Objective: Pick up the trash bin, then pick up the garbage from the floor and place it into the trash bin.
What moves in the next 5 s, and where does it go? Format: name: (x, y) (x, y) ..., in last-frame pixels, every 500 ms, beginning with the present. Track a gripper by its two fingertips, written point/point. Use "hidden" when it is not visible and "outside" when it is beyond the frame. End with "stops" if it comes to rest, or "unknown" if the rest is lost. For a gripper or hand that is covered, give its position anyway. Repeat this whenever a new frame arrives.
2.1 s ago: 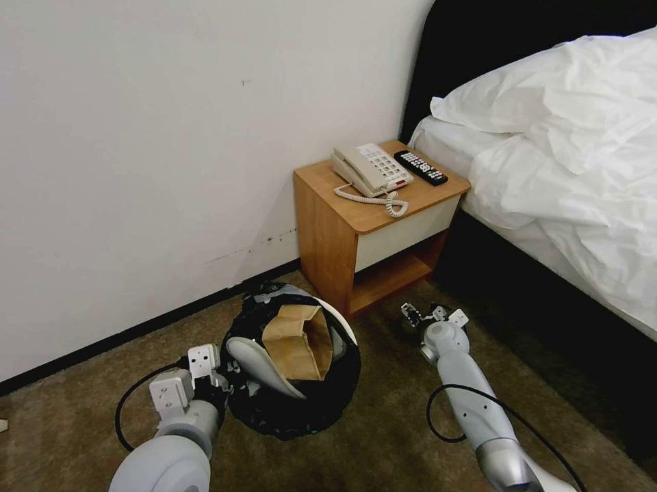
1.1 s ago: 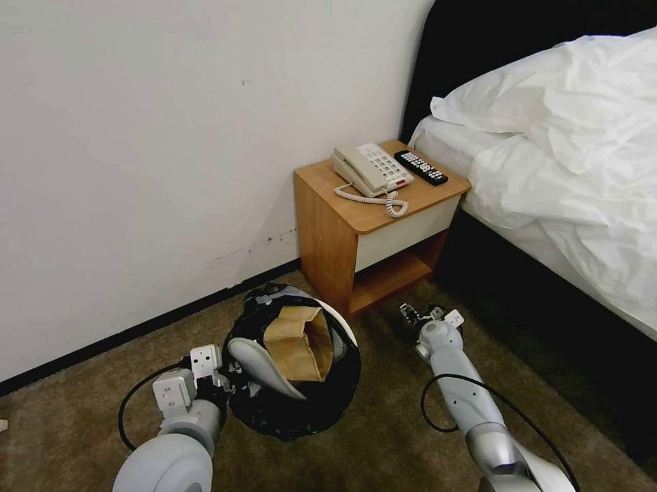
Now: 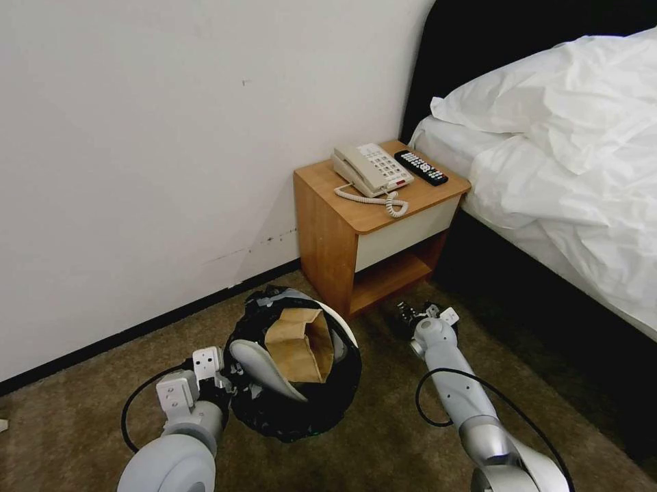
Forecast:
robot's right gripper: (416, 326)/(401, 305) (413, 319)/(407, 310) (410, 316)/(410, 316) (417, 319)/(415, 317) (439, 348)/(424, 334) (479, 351)/(446, 337) (485, 339)/(450, 336) (478, 335)/(445, 337) (474, 317)/(444, 327) (459, 306)/(435, 324) (451, 312)/(432, 334)

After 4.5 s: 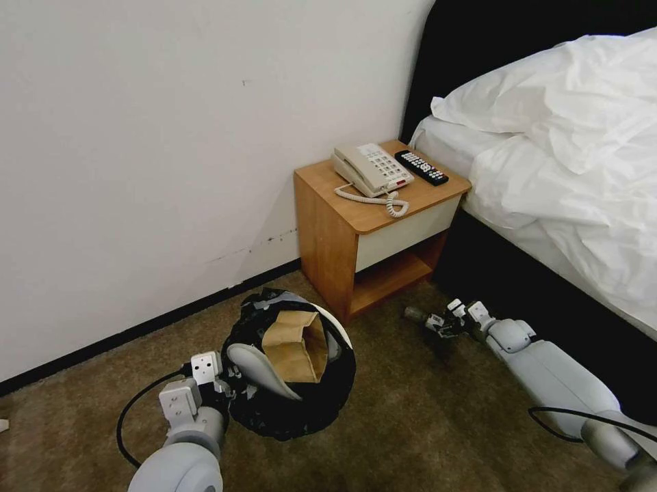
trash bin with black liner: (289, 365) (289, 365) (288, 365) (287, 366) (287, 366) (287, 365) (287, 365) (289, 368) (294, 382) (297, 395) (299, 397)
clear plastic bottle: (428, 322) (428, 322) (428, 322) (425, 324) (424, 326) (431, 327) (438, 327) (453, 318) (480, 308) (490, 289) (475, 262)
robot's left gripper: (233, 358)/(233, 358) (232, 358)/(232, 358) (231, 359)/(231, 359) (231, 359)/(231, 359) (230, 358)/(230, 358) (230, 358)/(230, 357) (231, 358)/(231, 358) (233, 361)/(233, 361) (233, 369)/(233, 369) (235, 386)/(235, 386) (242, 383)/(242, 383)
robot's right gripper: (459, 306)/(435, 324) (451, 312)/(432, 334) (437, 314)/(417, 335) (437, 319)/(416, 340) (433, 320)/(416, 336) (436, 324)/(427, 333) (441, 325)/(434, 331) (457, 313)/(450, 319) (489, 314)/(480, 321) (495, 290)/(483, 298) (481, 257)/(469, 265)

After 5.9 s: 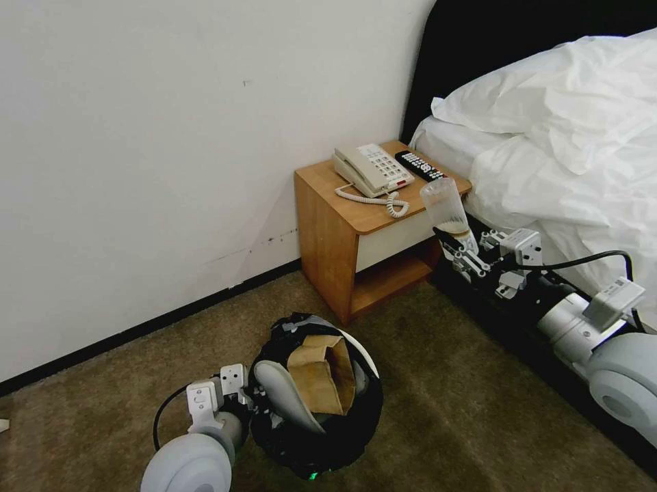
trash bin with black liner: (316, 395) (325, 393) (336, 392) (351, 387) (359, 379) (366, 369) (373, 360) (373, 361) (373, 361) (373, 363) (373, 368)
clear plastic bottle: (451, 224) (425, 231) (402, 239) (390, 253) (379, 272) (369, 291) (359, 311) (361, 317) (362, 324) (364, 331) (368, 337)
robot's left gripper: (260, 383)/(260, 383) (268, 382)/(268, 382) (278, 381)/(278, 381) (296, 376)/(296, 375) (311, 363)/(311, 363) (321, 349)/(321, 349) (320, 348)/(321, 348) (313, 349)/(313, 349) (314, 349)/(314, 349) (320, 354)/(320, 354) (318, 358)/(318, 358)
robot's right gripper: (455, 222)/(441, 231) (429, 219)/(416, 230) (404, 234)/(391, 245) (391, 250)/(379, 261) (377, 266)/(366, 278) (363, 290)/(353, 303) (359, 307)/(349, 320) (364, 314)/(355, 326) (364, 320)/(355, 331) (364, 327)/(355, 338) (369, 333)/(360, 343)

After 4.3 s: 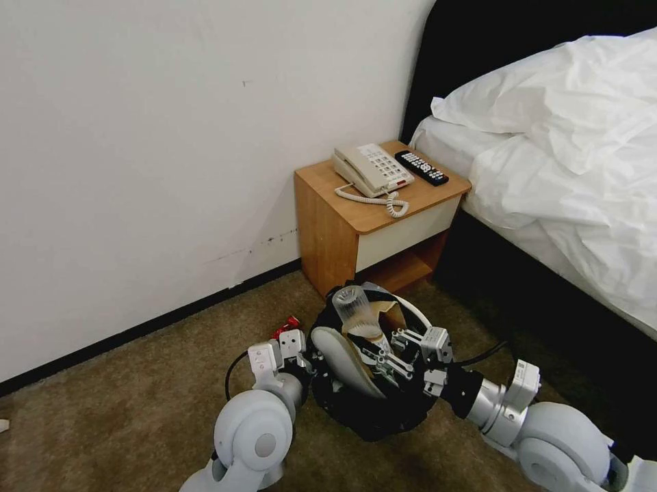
trash bin with black liner: (373, 362) (373, 366) (373, 369) (373, 371) (373, 371) (372, 368) (368, 366) (365, 365) (362, 363) (354, 361) (338, 364)
clear plastic bottle: (362, 328) (367, 335) (370, 341) (373, 350) (370, 350) (359, 349) (352, 350) (352, 350) (350, 350) (341, 352) (325, 357)
robot's left gripper: (319, 350)/(320, 350) (318, 358)/(319, 358) (318, 357)/(318, 357) (318, 357)/(318, 357) (319, 357)/(319, 357) (317, 356)/(317, 356) (313, 356)/(314, 356) (312, 355)/(312, 354) (311, 354)/(311, 354) (305, 351)/(305, 351) (284, 355)/(284, 354)
robot's right gripper: (364, 325)/(355, 336) (367, 330)/(358, 340) (371, 338)/(362, 348) (371, 346)/(362, 356) (371, 347)/(362, 356) (376, 338)/(354, 363) (380, 330)/(351, 364) (378, 327)/(349, 362) (376, 321)/(348, 360) (378, 303)/(348, 347) (393, 273)/(359, 316)

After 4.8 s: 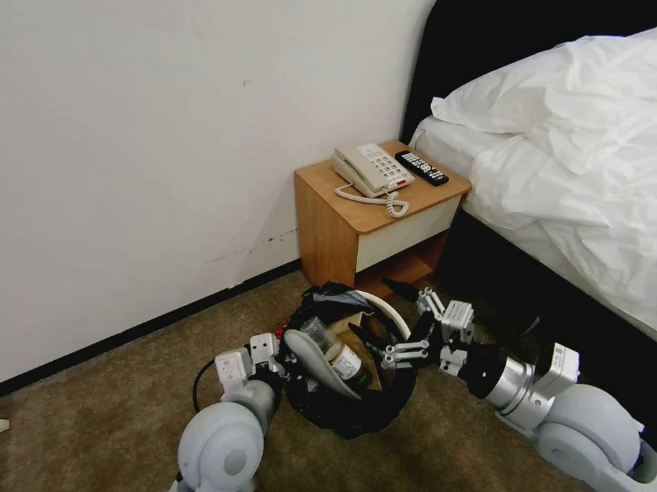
trash bin with black liner: (349, 360) (322, 371) (295, 383) (277, 389) (276, 388) stops
clear plastic bottle: (336, 353) (309, 365) (283, 377) (266, 384) stops
robot's left gripper: (295, 350)/(295, 350) (263, 363)/(263, 363) (231, 373)/(231, 373) (216, 383)/(216, 383) stops
robot's right gripper: (386, 283)/(354, 327) (400, 269)/(364, 307) (423, 259)/(382, 292) (435, 269)/(392, 301) (438, 274)/(394, 305) (437, 276)/(393, 307) (435, 277)/(392, 308) stops

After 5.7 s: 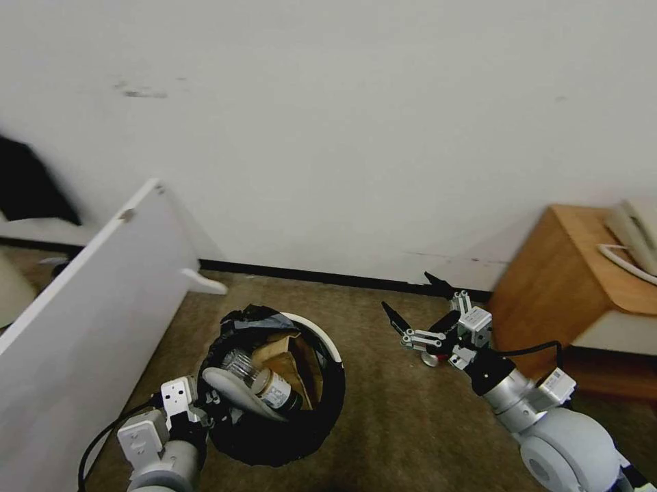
robot's right gripper: (429, 277)/(387, 306) (433, 277)/(391, 304) (438, 279)/(395, 306) (438, 282)/(396, 309) (442, 281)/(399, 308) (441, 281)/(399, 307) (442, 281)/(399, 307) (442, 280)/(399, 306) (446, 280)/(402, 304) stops

